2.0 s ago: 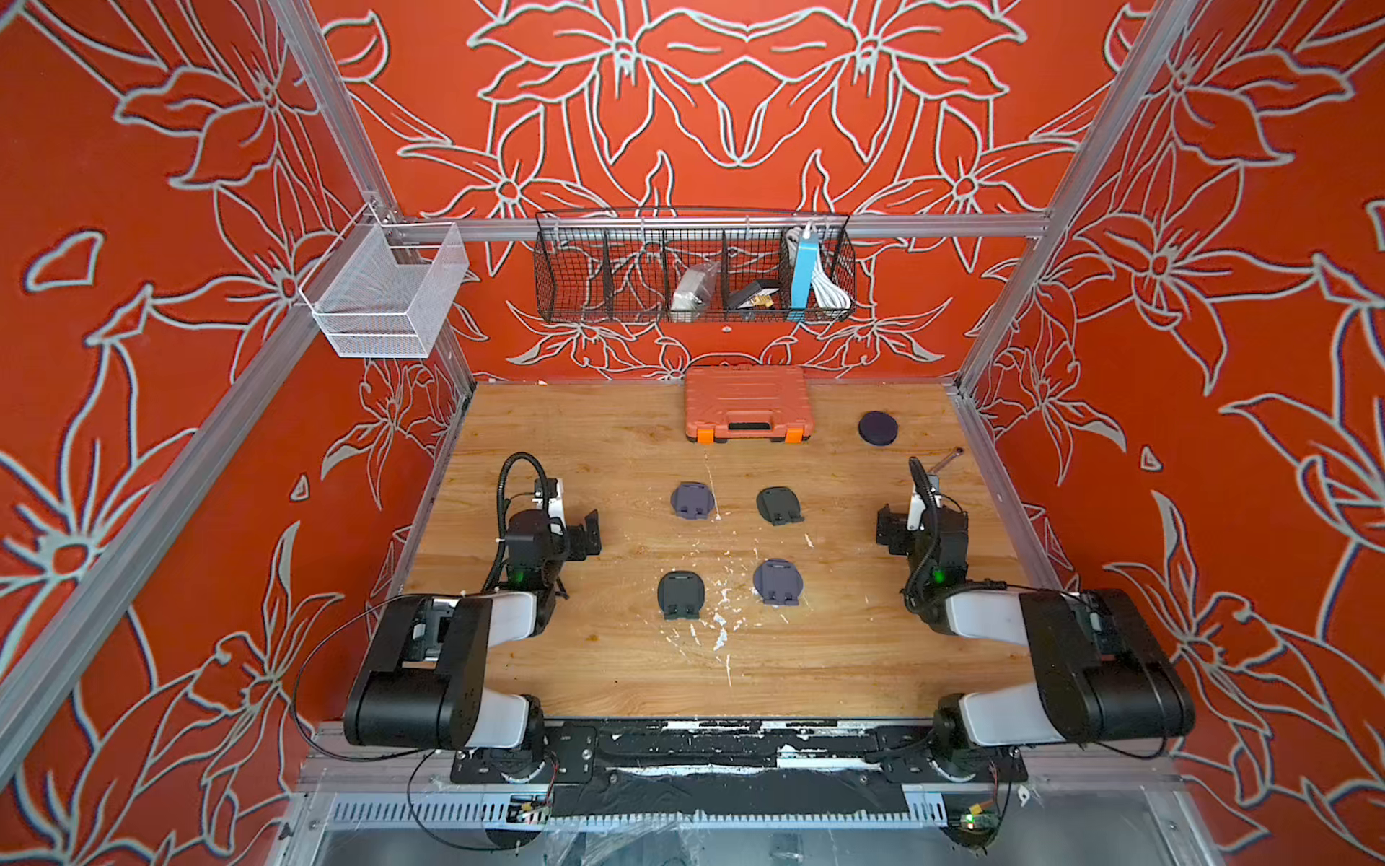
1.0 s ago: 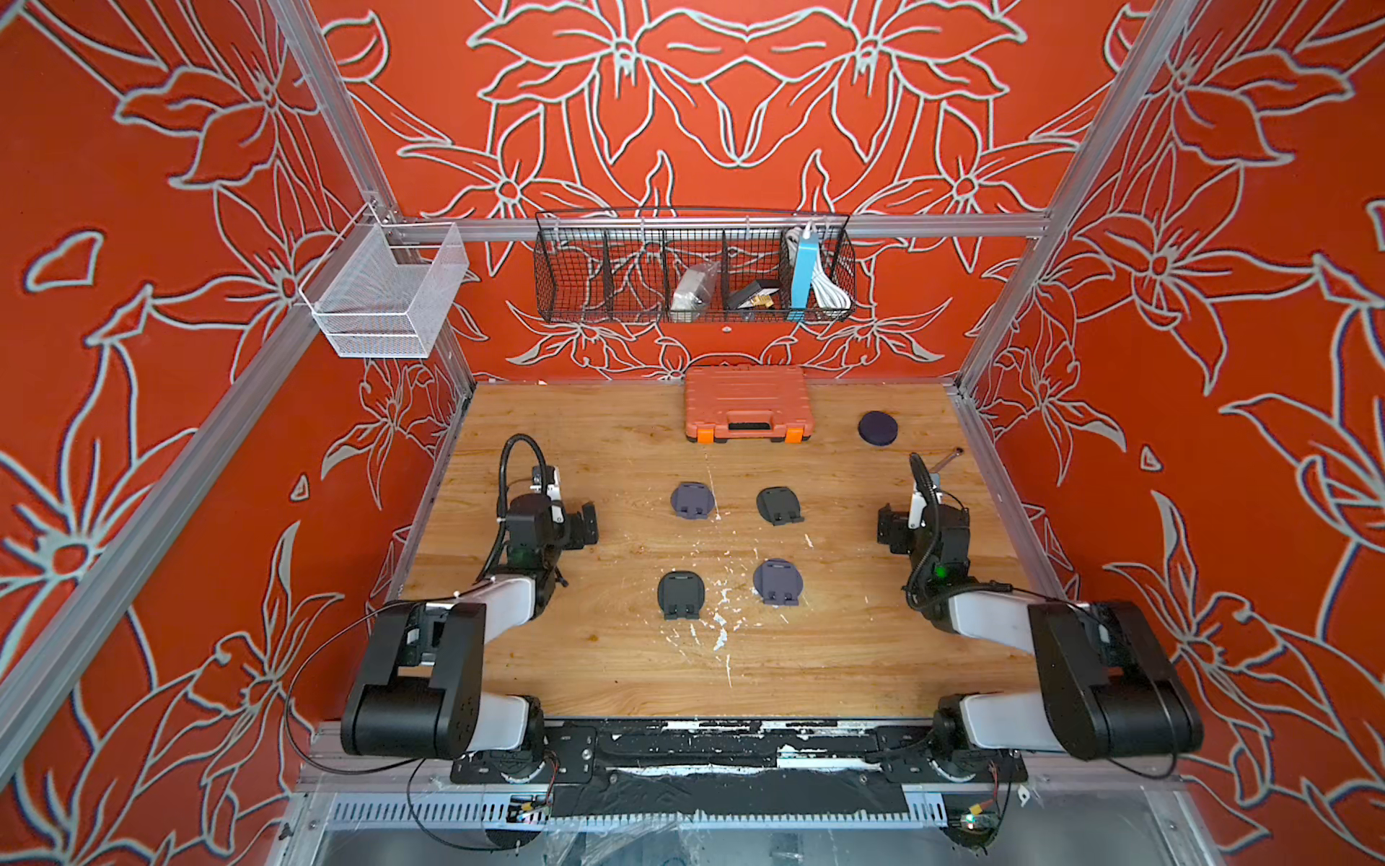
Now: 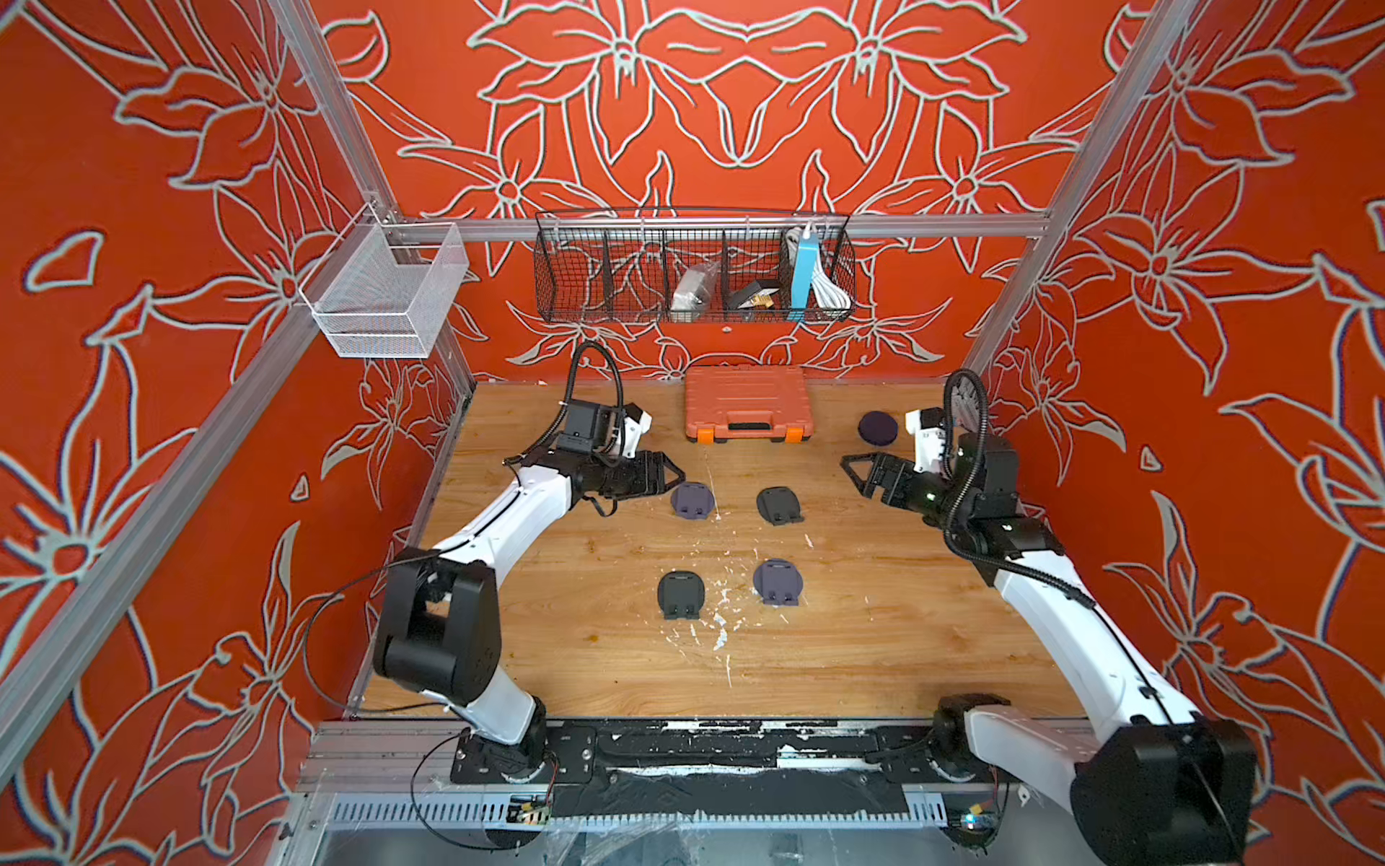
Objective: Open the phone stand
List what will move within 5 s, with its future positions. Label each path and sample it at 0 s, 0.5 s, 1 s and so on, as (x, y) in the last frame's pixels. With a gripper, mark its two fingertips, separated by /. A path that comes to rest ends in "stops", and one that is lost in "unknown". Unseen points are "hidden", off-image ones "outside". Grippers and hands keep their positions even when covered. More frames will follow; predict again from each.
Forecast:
dark gray phone stand: (779, 504) (779, 504) (779, 504) (779, 504) (779, 504) (790, 507) (788, 507) (766, 450) stops
robot's left gripper: (657, 481)/(683, 477) (714, 487)/(737, 483) (752, 497)/(773, 490) (765, 499)/(784, 492) (772, 505)/(788, 497) (785, 502)/(785, 502) (786, 500)/(787, 499) (758, 444)/(759, 443) stops
robot's right gripper: (843, 460)/(876, 469) (822, 471)/(851, 481) (820, 477)/(848, 489) (817, 483)/(846, 496) (817, 485)/(845, 497) (816, 486)/(844, 498) (818, 489)/(843, 500) (817, 477)/(828, 486) (810, 464)/(816, 471) (794, 463)/(798, 470) (785, 462)/(789, 467)

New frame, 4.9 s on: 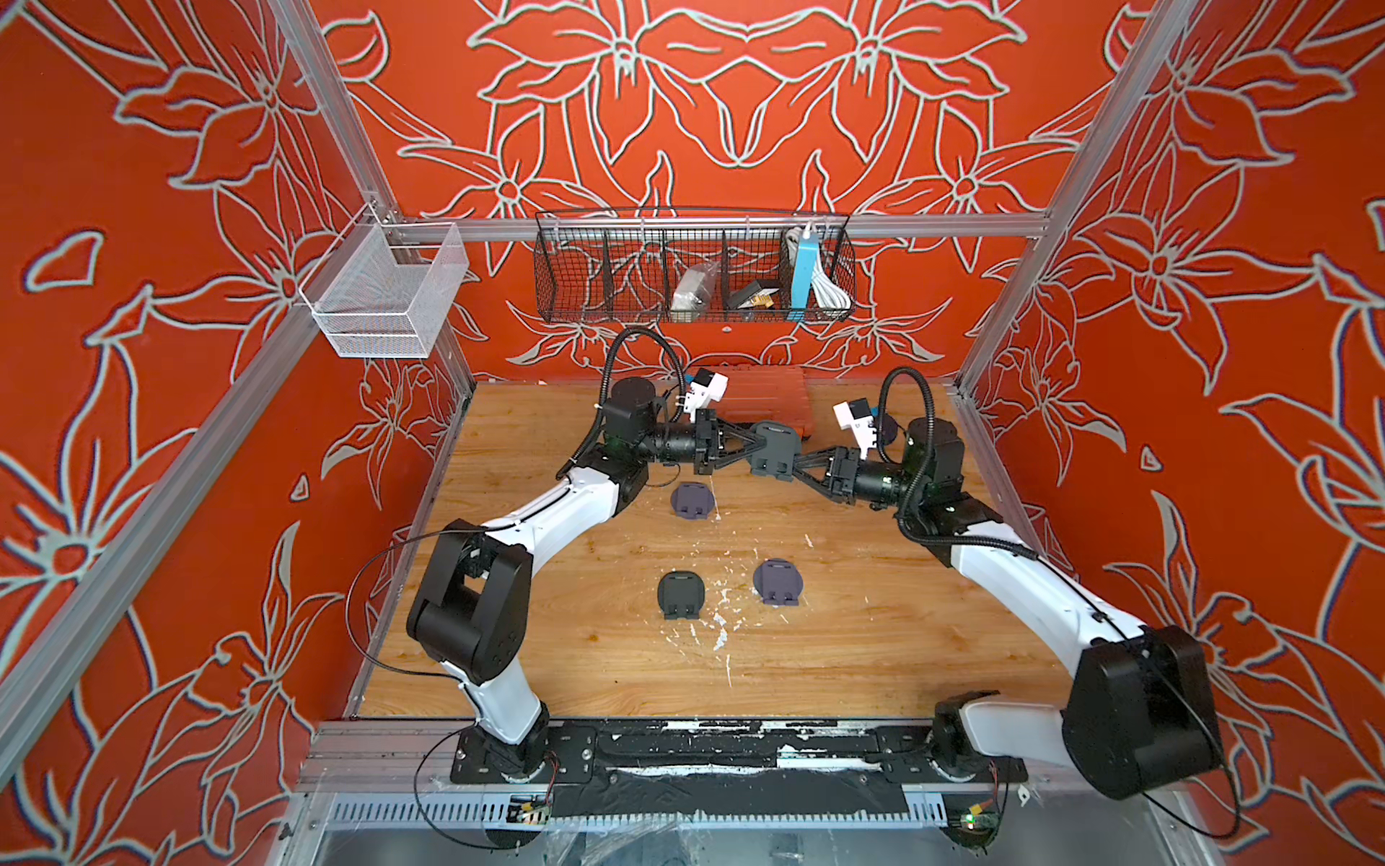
dark gray phone stand: (775, 450) (773, 447) (764, 444) (756, 447) (760, 452) (771, 451) (791, 468) (801, 477) stops
robot's left gripper: (765, 444)/(765, 444) (766, 442)/(766, 441) (763, 430)/(763, 429) (751, 422)/(752, 422) (751, 431)/(751, 431) (764, 434)/(764, 434) (797, 450)/(797, 450) (804, 456)/(804, 456) (791, 461)/(799, 460) (763, 436)/(775, 433) (753, 552)/(769, 549)
robot's right gripper: (785, 463)/(789, 469) (782, 453)/(782, 453) (772, 465)/(772, 465) (762, 477)/(762, 477) (768, 479)/(768, 479) (821, 450)/(824, 461) (867, 467)/(871, 472) (865, 474)/(870, 483) (863, 476)/(869, 485) (871, 478)/(877, 486) (877, 485)/(885, 492)

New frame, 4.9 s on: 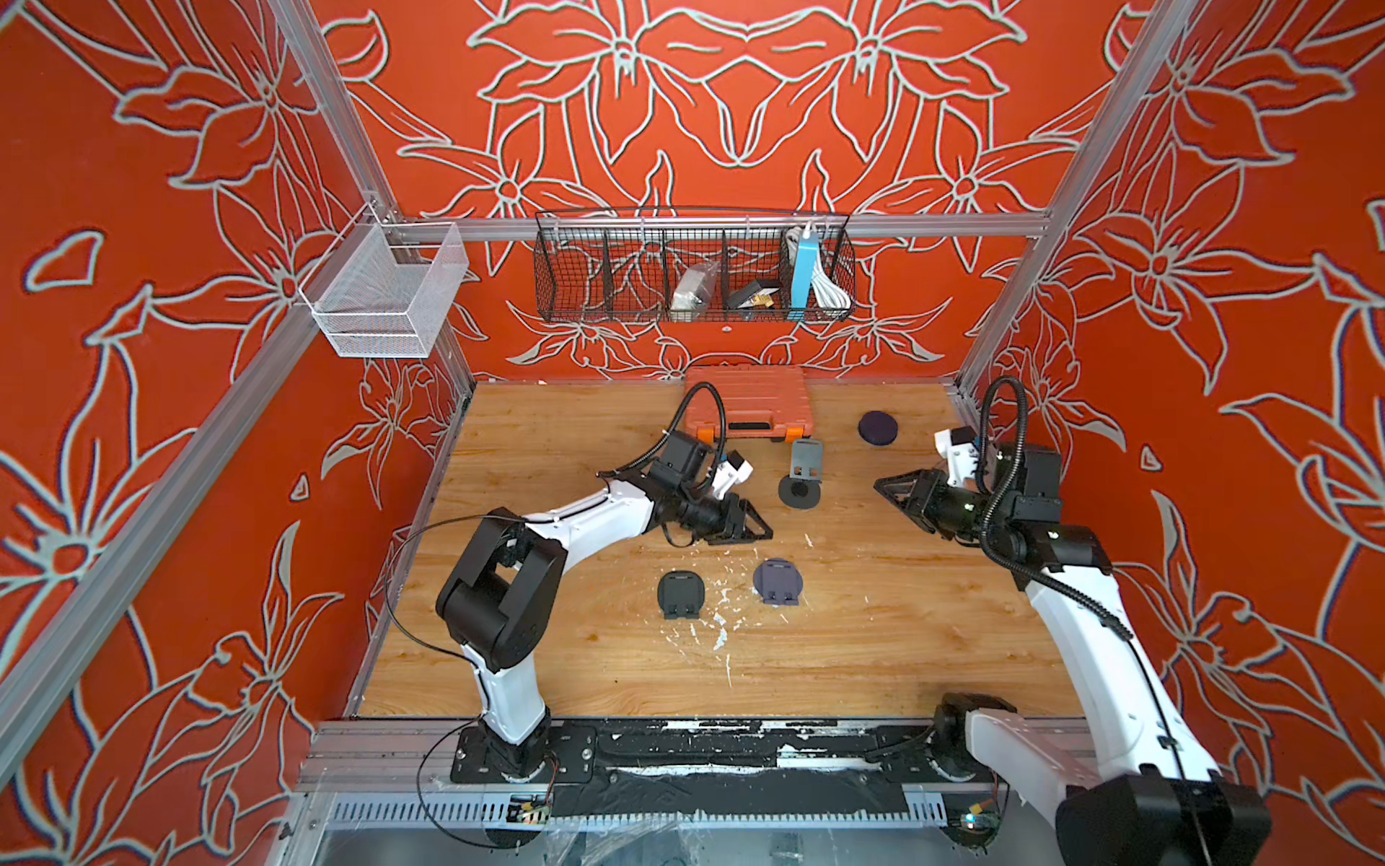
purple phone stand: (777, 580) (777, 580) (777, 580) (777, 580) (783, 581) (781, 561) (770, 500) (769, 481) stops
robot's left gripper: (754, 537)/(770, 534) (748, 580)/(766, 577) (759, 581)/(775, 577) (765, 585)/(781, 580) (778, 580)/(780, 579) (778, 571)/(778, 571) (760, 483)/(761, 483) stops
robot's right gripper: (877, 484)/(885, 491) (875, 491)/(883, 498) (873, 491)/(881, 499) (873, 494)/(882, 501) (872, 494)/(881, 501) (864, 504)/(872, 511) (812, 514)/(816, 520) (808, 497)/(810, 501) (795, 502)/(798, 505) (788, 494)/(791, 498) (796, 505)/(800, 507)

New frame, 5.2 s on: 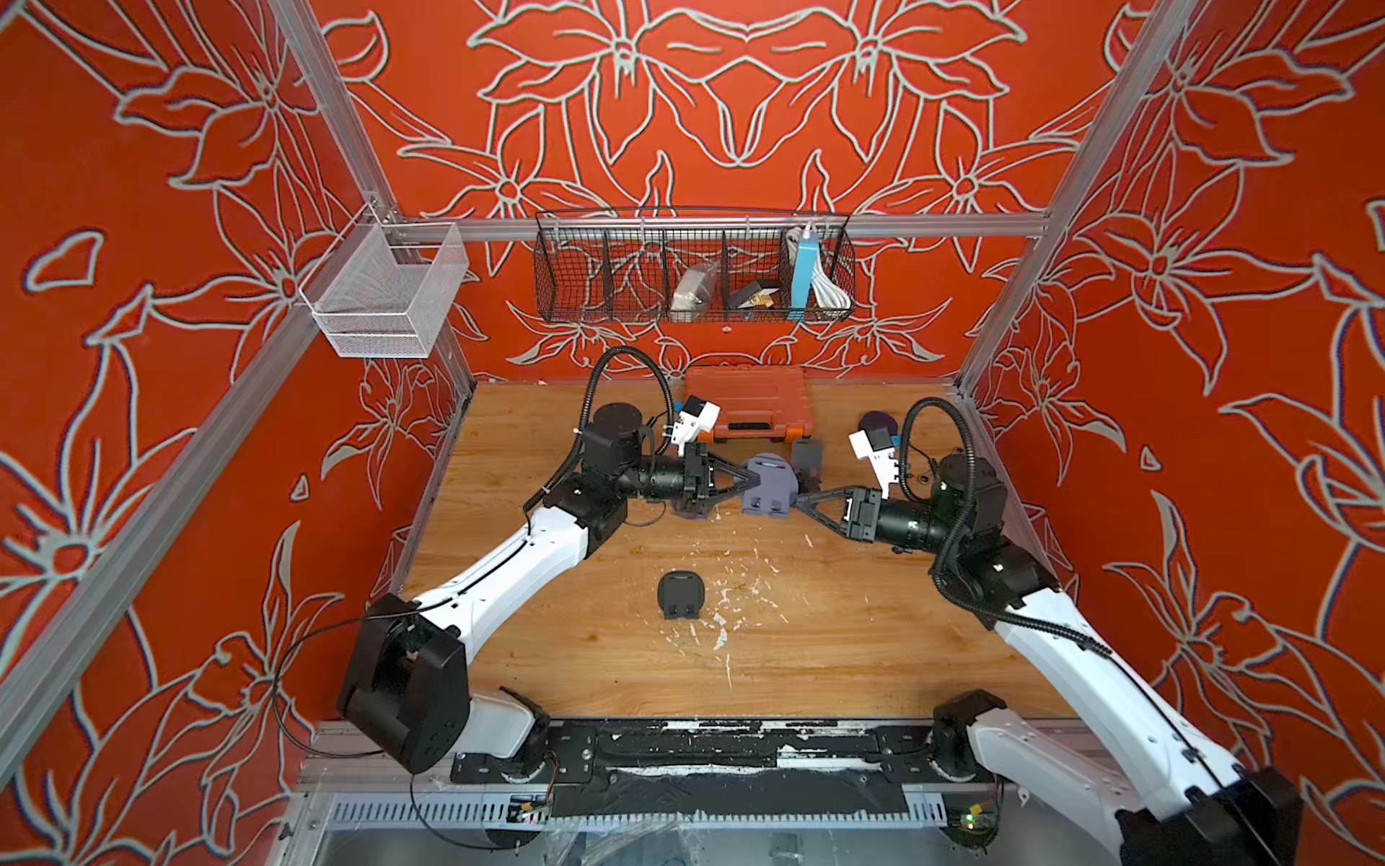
purple phone stand: (768, 485) (766, 481) (764, 478) (762, 472) (748, 478) (747, 477) (750, 476) (761, 474) (779, 485) (793, 533) (802, 564)
robot's left gripper: (758, 482)/(758, 481) (758, 479)/(758, 479) (759, 476)/(759, 476) (757, 471)/(758, 471) (751, 464)/(751, 463) (742, 454)/(743, 455) (744, 457)/(744, 457) (758, 452)/(758, 452) (773, 470)/(774, 470) (802, 519)/(802, 519) (809, 546)/(809, 546)
robot's right gripper: (796, 502)/(799, 503) (786, 493)/(789, 495) (777, 487)/(779, 488) (773, 481)/(773, 481) (755, 502)/(755, 502) (754, 505)/(754, 505) (760, 505)/(760, 505) (767, 497)/(767, 497) (819, 494)/(824, 505) (854, 519)/(862, 527) (846, 509)/(855, 518)

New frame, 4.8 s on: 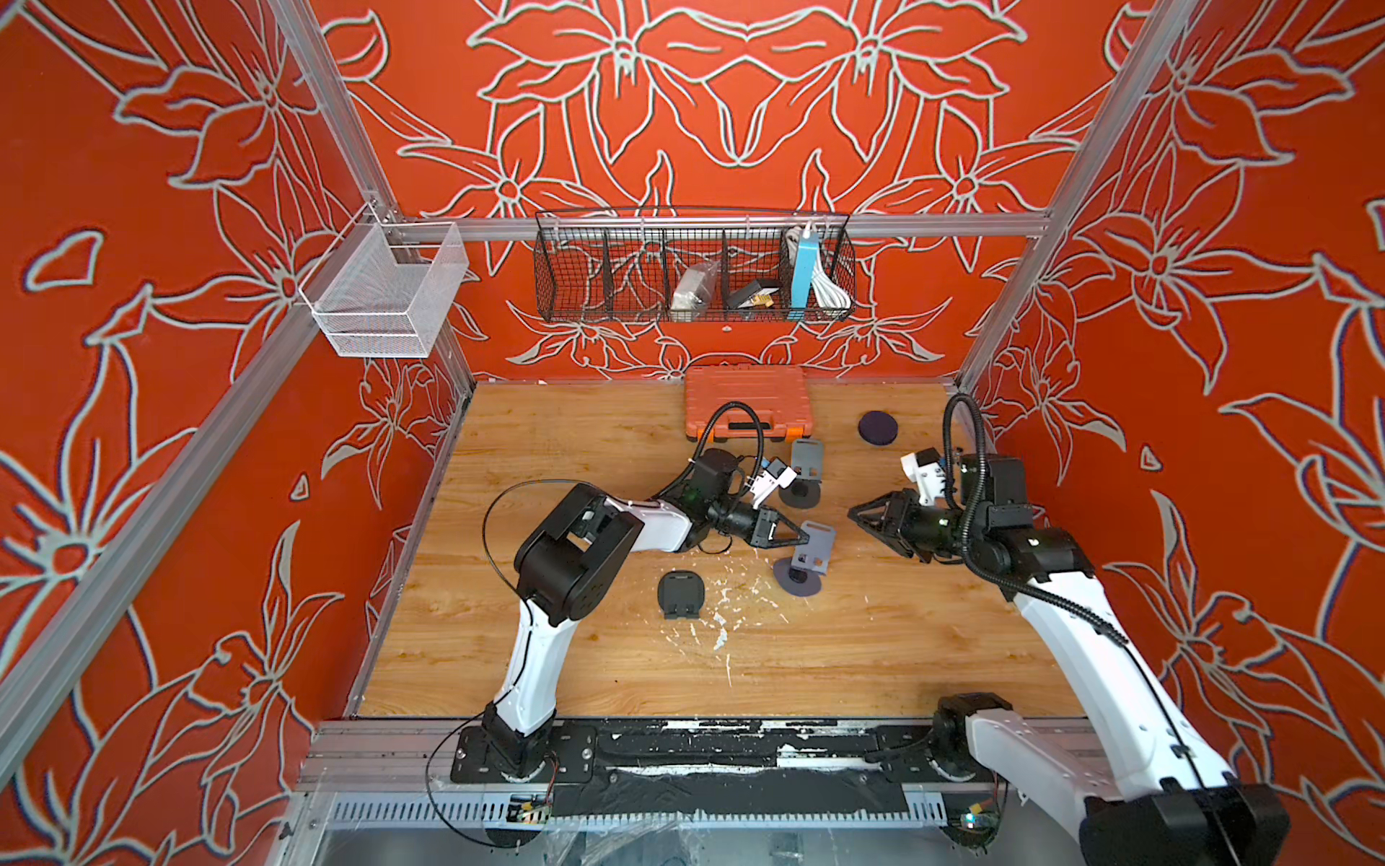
robot's left gripper: (808, 541)/(808, 541) (802, 554)/(807, 556) (765, 483)/(777, 485) (678, 492)/(691, 487) (674, 501)/(689, 495) (679, 499)/(693, 493) (691, 496)/(701, 491) (705, 497)/(706, 497) (703, 508)/(711, 503) (703, 472)/(713, 468) (703, 487)/(713, 483)
robot's right gripper: (850, 513)/(859, 521) (843, 503)/(852, 513) (840, 497)/(850, 507) (836, 480)/(846, 489) (835, 479)/(844, 487) (835, 479)/(844, 487) (834, 483)/(843, 491) (833, 487)/(842, 495) stops

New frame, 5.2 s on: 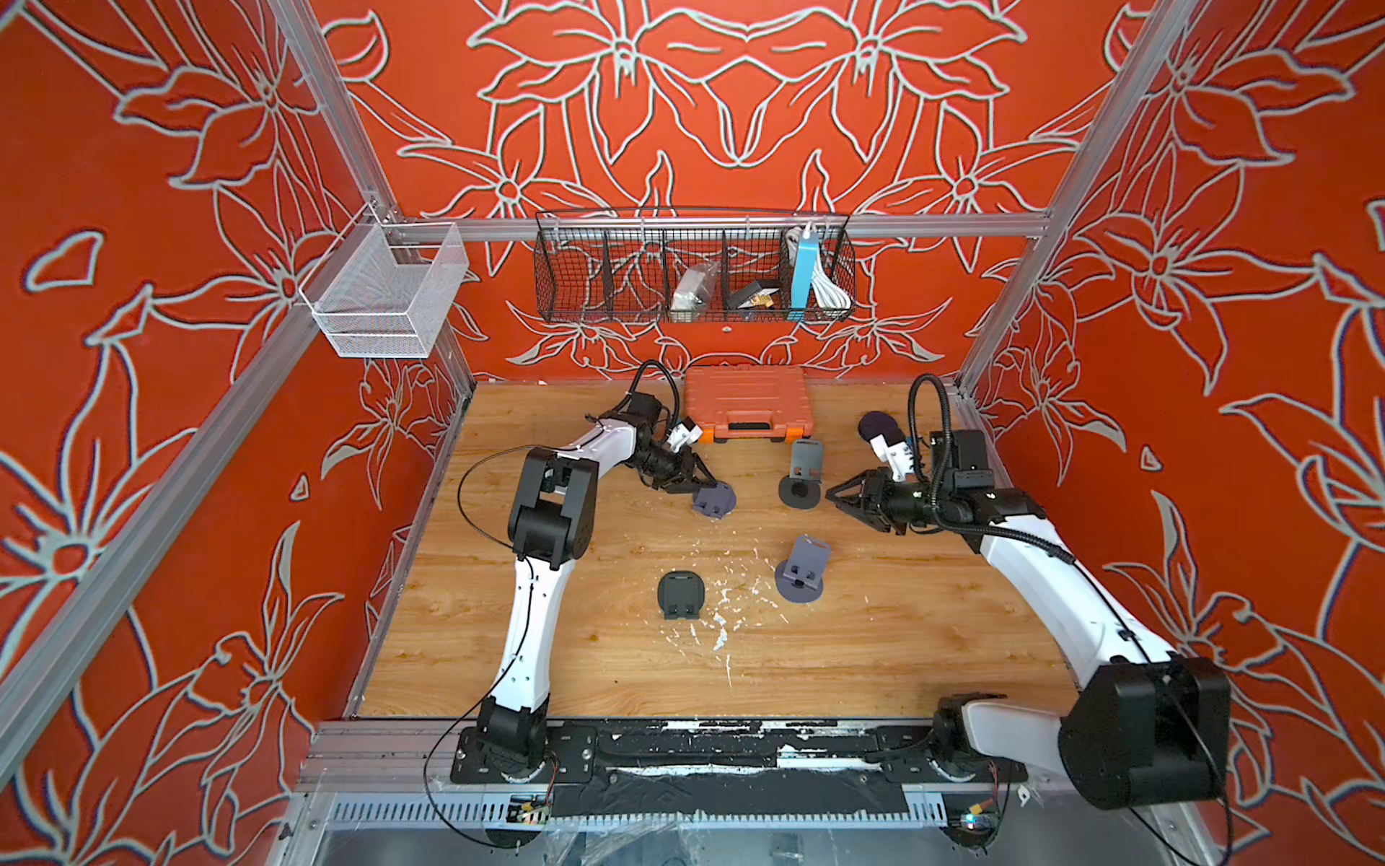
purple phone stand: (714, 498) (723, 507) (722, 483) (717, 450) (714, 450) (713, 456) (715, 458) (716, 455) (716, 445) (714, 451) (710, 468)
robot's left gripper: (706, 489)/(716, 485) (717, 497)/(725, 494) (724, 500)/(724, 500) (711, 450)/(711, 449) (704, 447)/(704, 446) (702, 446)/(702, 446) (705, 452)/(705, 452) (707, 447)/(707, 447) (707, 438)/(707, 437) (704, 421)/(704, 420) (674, 350)/(673, 350)
robot's right gripper: (828, 494)/(837, 503) (828, 494)/(837, 503) (828, 493)/(837, 502) (812, 487)/(820, 495) (775, 459)/(778, 465) (747, 461)/(751, 465) (739, 465)/(743, 468) (723, 470)/(725, 471) (720, 464)/(720, 464) (711, 469)/(711, 469) (716, 557)/(716, 557)

